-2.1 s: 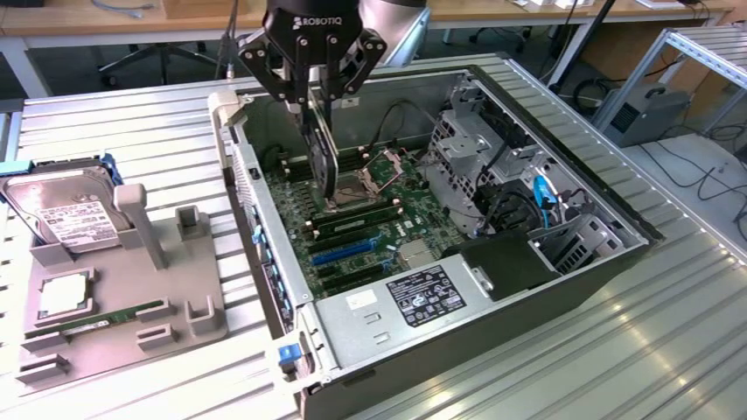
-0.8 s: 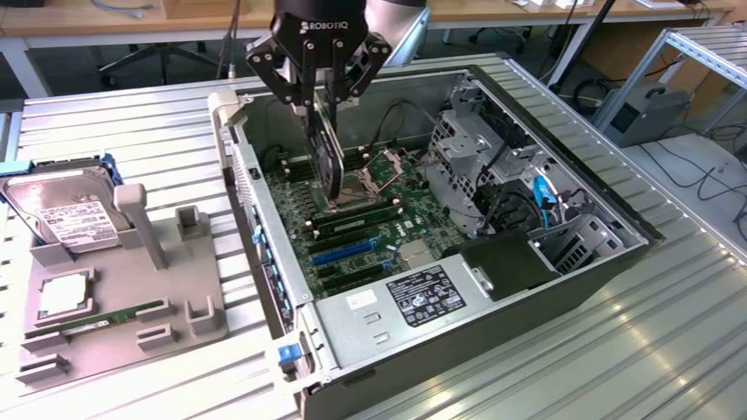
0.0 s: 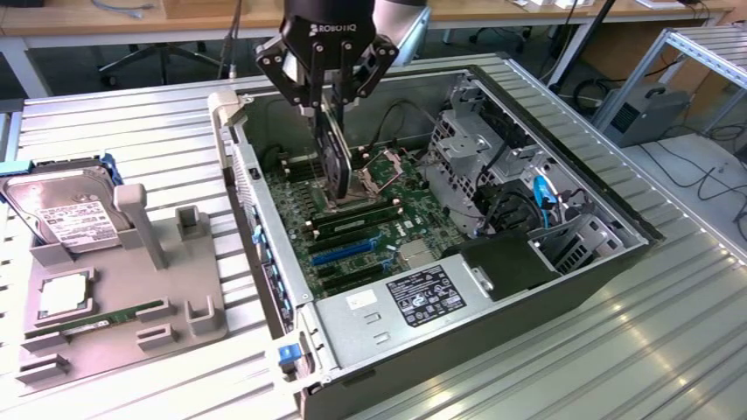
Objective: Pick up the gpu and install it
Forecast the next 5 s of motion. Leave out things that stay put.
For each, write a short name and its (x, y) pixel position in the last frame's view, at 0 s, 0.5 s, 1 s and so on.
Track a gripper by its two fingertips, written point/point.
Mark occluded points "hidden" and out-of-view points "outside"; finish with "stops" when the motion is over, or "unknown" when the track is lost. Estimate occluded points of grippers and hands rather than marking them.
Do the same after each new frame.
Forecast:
graphics card: (333, 146) (336, 146) (339, 146) (342, 146) (345, 146) (347, 146) (349, 146) (351, 146) stops
gripper: (333, 129)/(318, 131) (336, 129)/(321, 131) (340, 129)/(325, 132) (343, 130)/(328, 132) (345, 130)/(330, 132) (347, 130)/(333, 132) (349, 131)/(335, 133) (351, 131)/(337, 133) stops

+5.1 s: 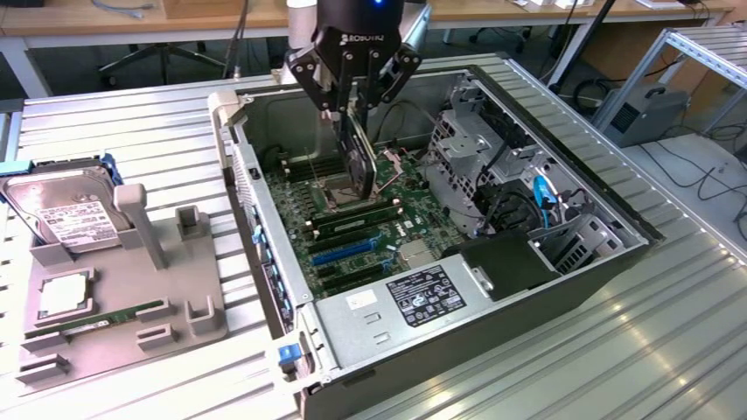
graphics card: (357, 147) (359, 147) (360, 147) (362, 148) (365, 149) (368, 149) (372, 149) (377, 149) (381, 148) (385, 148) (389, 148)
gripper: (357, 132)/(343, 134) (359, 132)/(344, 135) (360, 133)/(346, 135) (361, 134)/(347, 136) (364, 136)/(350, 138) (367, 137)/(353, 139) (372, 137)/(358, 139) (377, 137)/(363, 139) (381, 138)/(368, 140) (384, 138)/(371, 140) (388, 138)/(375, 140)

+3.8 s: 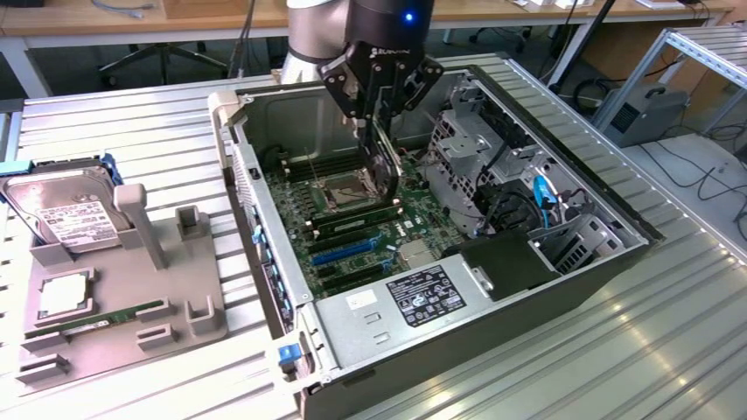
graphics card: (379, 148) (383, 148) (387, 148) (391, 147) (395, 147) stops
gripper: (379, 138)/(366, 140) (383, 138)/(370, 140) (386, 138)/(373, 140) (391, 138)/(378, 140) (397, 138)/(384, 140) stops

